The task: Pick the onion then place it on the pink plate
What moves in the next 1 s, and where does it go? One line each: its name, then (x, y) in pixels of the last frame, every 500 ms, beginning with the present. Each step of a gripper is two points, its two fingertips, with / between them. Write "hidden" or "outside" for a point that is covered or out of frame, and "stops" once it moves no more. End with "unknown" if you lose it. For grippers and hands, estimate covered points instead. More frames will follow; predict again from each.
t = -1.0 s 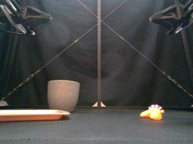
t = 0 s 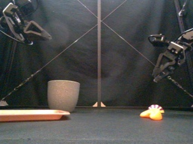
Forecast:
left gripper: (51, 37)/(50, 38) (51, 39)/(50, 40) (50, 41)/(49, 43)
right gripper: (153, 75)/(155, 81) (156, 97)/(157, 97) (155, 111)/(156, 109)

